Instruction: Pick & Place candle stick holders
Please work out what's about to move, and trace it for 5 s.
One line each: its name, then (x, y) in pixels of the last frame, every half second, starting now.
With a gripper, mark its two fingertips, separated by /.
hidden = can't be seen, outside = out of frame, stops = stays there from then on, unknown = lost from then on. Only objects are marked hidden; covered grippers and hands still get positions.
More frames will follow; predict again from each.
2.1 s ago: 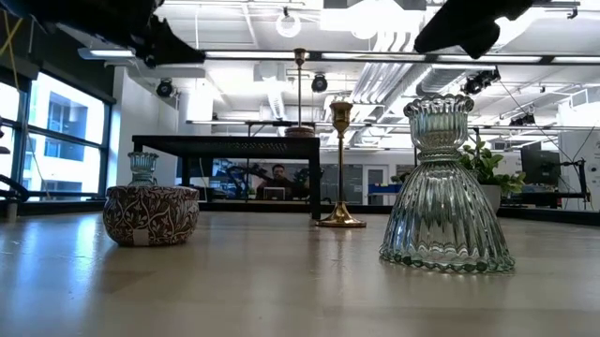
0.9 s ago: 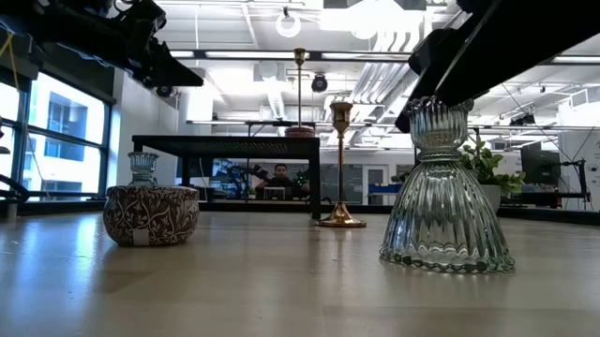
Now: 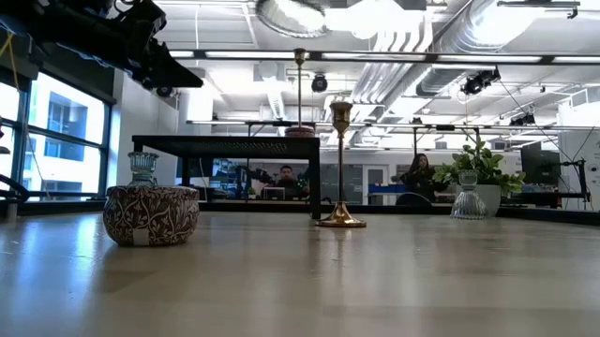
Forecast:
ribbed glass candle holder: (292, 9) (301, 86) (295, 107) (295, 115) stops
robot's left gripper: (202, 83)/(202, 83) (202, 83)/(202, 83) (203, 82)/(203, 82) (203, 82)/(203, 82) (203, 82)/(203, 82) (202, 82)/(202, 82) (202, 82)/(202, 82) (202, 83)/(202, 83) (201, 86)/(201, 86) (187, 87)/(187, 87) (96, 48)/(96, 48)
robot's right gripper: outside (297, 63)/(304, 70) (291, 82)/(299, 88) (289, 97)/(297, 102) (290, 98)/(298, 103) (290, 98)/(299, 104) (291, 99)/(300, 104) (288, 95)/(300, 101) (309, 63)/(316, 70) (355, 51)/(355, 52) (367, 22)/(367, 23)

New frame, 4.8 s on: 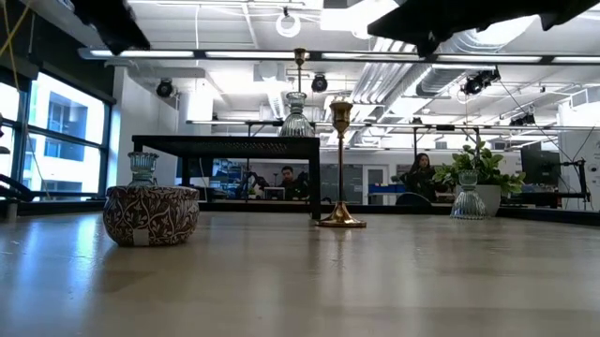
tall brass candlestick: hidden hidden hidden hidden hidden hidden hidden hidden hidden (80, 23) (228, 32)
robot's left gripper: (148, 48)/(148, 48) (6, 55)/(6, 55) outside outside outside outside outside outside outside outside outside
robot's right gripper: (366, 29)/(366, 29) (369, 17)/(369, 17) stops

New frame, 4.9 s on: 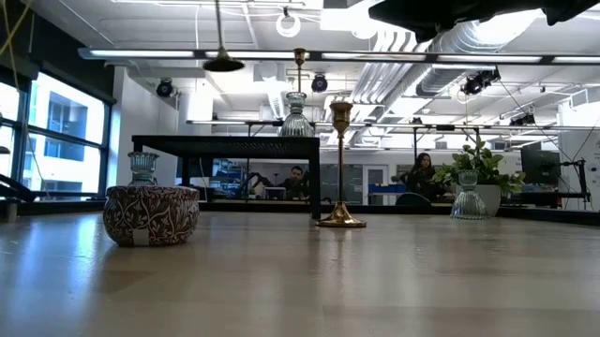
tall brass candlestick: (220, 21) (257, 78) (259, 92) (253, 95) stops
robot's left gripper: outside (267, 55)/(267, 55) (270, 77)/(270, 77) (262, 81)/(262, 81) (262, 75)/(263, 75) (257, 80)/(257, 79) (261, 85)/(261, 85) (262, 84)/(262, 84) (262, 84)/(262, 84) (258, 88)/(263, 83) (242, 66)/(245, 62)

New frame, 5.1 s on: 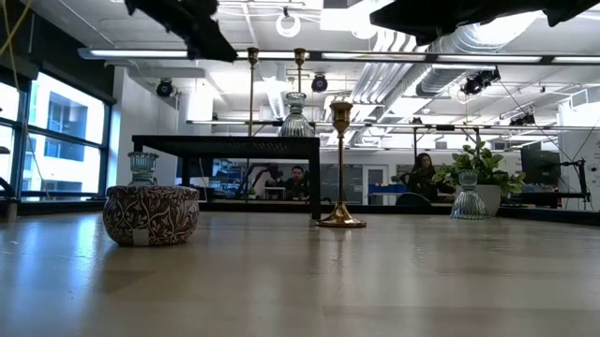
brown patterned candle tin: (151, 215) (151, 215) (151, 215) (151, 215) (151, 215) (151, 215) (154, 192) (216, 77) (245, 114) (246, 129) (250, 133)
robot's left gripper: (236, 59)/(238, 55) (196, 59)/(196, 59) (171, 99)/(159, 90) (166, 148)/(99, 125) (188, 188)/(148, 181) (178, 228)/(135, 241) (173, 207)/(140, 209) (218, 93)/(228, 83) (241, 124)/(256, 121) (241, 138)/(258, 135) (244, 142)/(263, 140)

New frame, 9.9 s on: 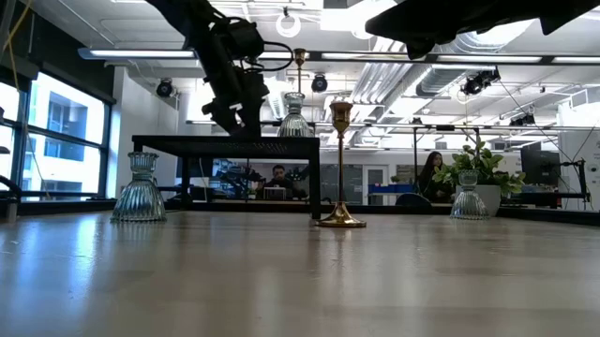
robot's left gripper: (240, 140)/(257, 139) (238, 141)/(254, 140) (238, 141)/(255, 140) (240, 142)/(256, 140) (240, 143)/(254, 141) (237, 144)/(253, 141) (232, 138)/(247, 135) (229, 130)/(244, 130) (219, 118)/(230, 118) (205, 74)/(208, 68) (153, 109)/(152, 107)

